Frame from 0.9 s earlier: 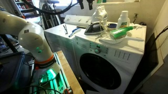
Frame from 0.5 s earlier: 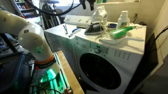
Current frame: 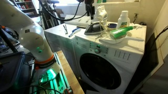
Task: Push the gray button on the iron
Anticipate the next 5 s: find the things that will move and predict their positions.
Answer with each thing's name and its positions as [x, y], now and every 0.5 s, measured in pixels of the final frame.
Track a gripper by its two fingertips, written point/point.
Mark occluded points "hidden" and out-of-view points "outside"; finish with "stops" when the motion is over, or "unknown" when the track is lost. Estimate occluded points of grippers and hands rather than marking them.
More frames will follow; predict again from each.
gripper: [92, 20]/[89, 17] [92, 21]/[89, 18] [91, 21]/[89, 18] [91, 22]/[91, 20] [92, 22]/[92, 21] stops

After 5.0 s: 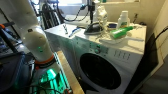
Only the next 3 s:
gripper: [92, 23]/[92, 23] [91, 22]/[91, 22] [91, 21]/[91, 21] [91, 19]/[91, 19] [90, 15]/[90, 14] [88, 10]/[86, 8] [86, 7]/[80, 6]

